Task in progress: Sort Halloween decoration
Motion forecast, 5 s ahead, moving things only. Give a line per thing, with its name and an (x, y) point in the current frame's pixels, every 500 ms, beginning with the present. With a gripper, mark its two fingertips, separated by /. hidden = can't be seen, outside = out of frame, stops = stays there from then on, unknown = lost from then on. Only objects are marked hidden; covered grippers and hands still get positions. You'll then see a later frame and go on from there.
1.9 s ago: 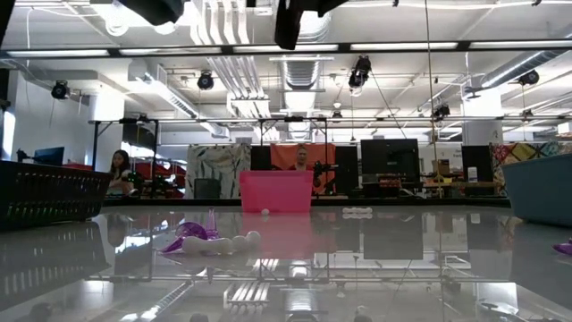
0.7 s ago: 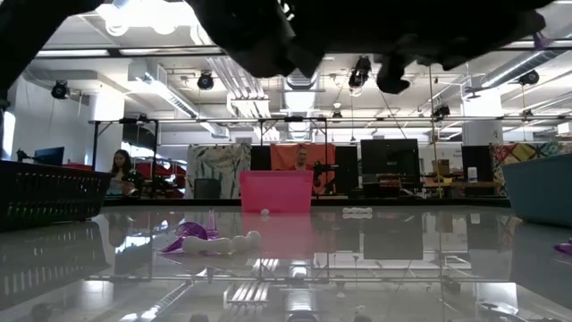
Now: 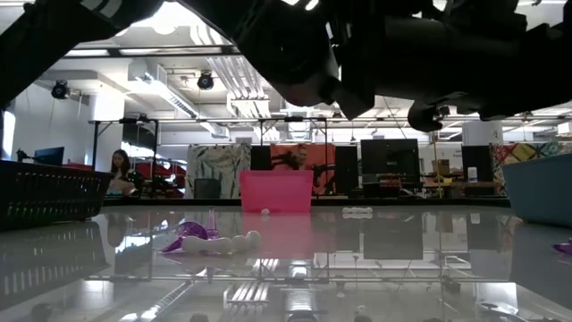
robot's left gripper: outside outside (559, 40)/outside outside outside outside outside outside outside stops
robot's right gripper: outside outside outside outside outside (361, 40)/(361, 45) (370, 107)/(371, 109) (374, 154)/(372, 153) (363, 186)/(362, 184) (367, 195)/(365, 191) (369, 205)/(367, 202)

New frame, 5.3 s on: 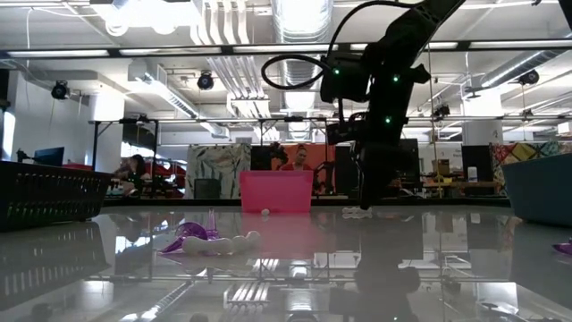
small white bone: (364, 210) (364, 210) (363, 198) (324, 162) (283, 138) (272, 153) hidden hidden hidden hidden hidden
robot's right gripper: (363, 205)/(362, 202) (366, 210)/(365, 208) (366, 209)/(366, 209) (330, 156)/(330, 156) (278, 122)/(279, 122) (274, 153)/(274, 153) (274, 156)/(275, 155) (273, 151)/(278, 151) (287, 113)/(292, 121) (310, 74)/(313, 90) (376, 32)/(381, 56)

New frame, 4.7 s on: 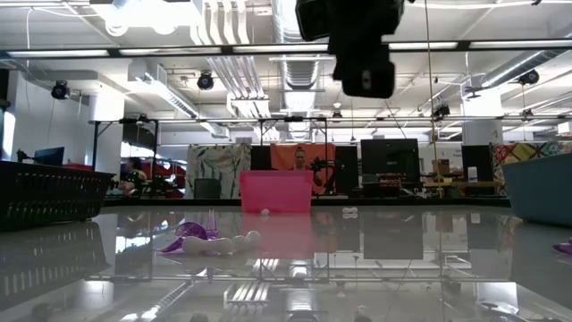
robot's left gripper: outside outside outside outside (210, 2)/outside (216, 29)/(214, 25) (221, 36)/(220, 33) stops
robot's right gripper: (333, 57)/(337, 76) (424, 34)/(430, 56) (564, 52)/(566, 68) outside outside outside (543, 154)/(545, 160) (534, 168)/(536, 174) outside outside outside

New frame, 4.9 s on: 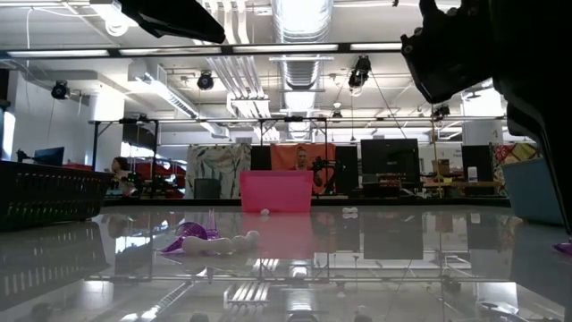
purple plastic decoration: (565, 248) (565, 248) (566, 247) (473, 187) (456, 137) hidden hidden hidden hidden hidden hidden
robot's right gripper: outside outside outside (515, 188)/(515, 188) (418, 132)/(418, 132) (513, 105)/(513, 105) (563, 146)/(563, 146) (553, 149)/(555, 149) (429, 26)/(433, 46) (455, 106)/(458, 117) outside/(566, 178)

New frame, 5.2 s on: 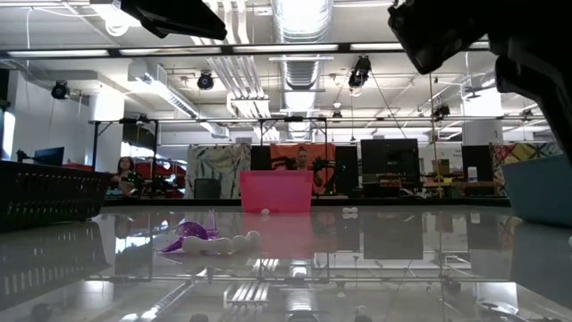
small white bone: (570, 241) hidden hidden (461, 141) (316, 67) (291, 92) hidden hidden hidden hidden hidden
robot's left gripper: (224, 36)/(223, 32) (224, 35)/(223, 32) (224, 35)/(223, 31) (225, 34)/(224, 30) (225, 35)/(223, 31) (219, 47)/(217, 45) (220, 51)/(218, 50) (214, 61)/(212, 59) (212, 64)/(212, 60) (213, 64)/(216, 59) (232, 96)/(237, 93)
robot's right gripper: outside outside outside (451, 146)/(451, 146) (316, 67)/(316, 67) (281, 84)/(281, 85) (296, 123)/(297, 123) (287, 130)/(288, 130) (278, 118)/(283, 120) (281, 100)/(284, 103) (304, 74)/(307, 78)

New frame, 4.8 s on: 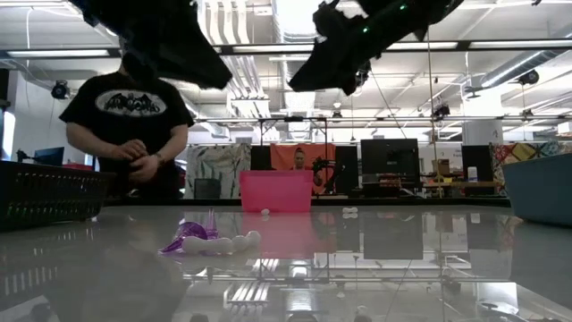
robot's left gripper: (224, 82)/(228, 77) (238, 122)/(243, 121) (242, 156)/(246, 157) (251, 162)/(256, 161) (262, 191)/(271, 194) (255, 204)/(267, 208) (256, 211)/(267, 215) (261, 215)/(261, 215) (265, 202)/(265, 202) (274, 155)/(274, 155) (266, 130)/(266, 130)
robot's right gripper: (292, 85)/(294, 89) (315, 58)/(318, 62) (315, 56)/(317, 61) (315, 57)/(317, 61) (315, 58)/(318, 62) (315, 58)/(318, 63) (316, 59)/(318, 64) (317, 61)/(320, 66) (319, 61)/(321, 66) (320, 52)/(322, 58) (322, 40)/(323, 47)

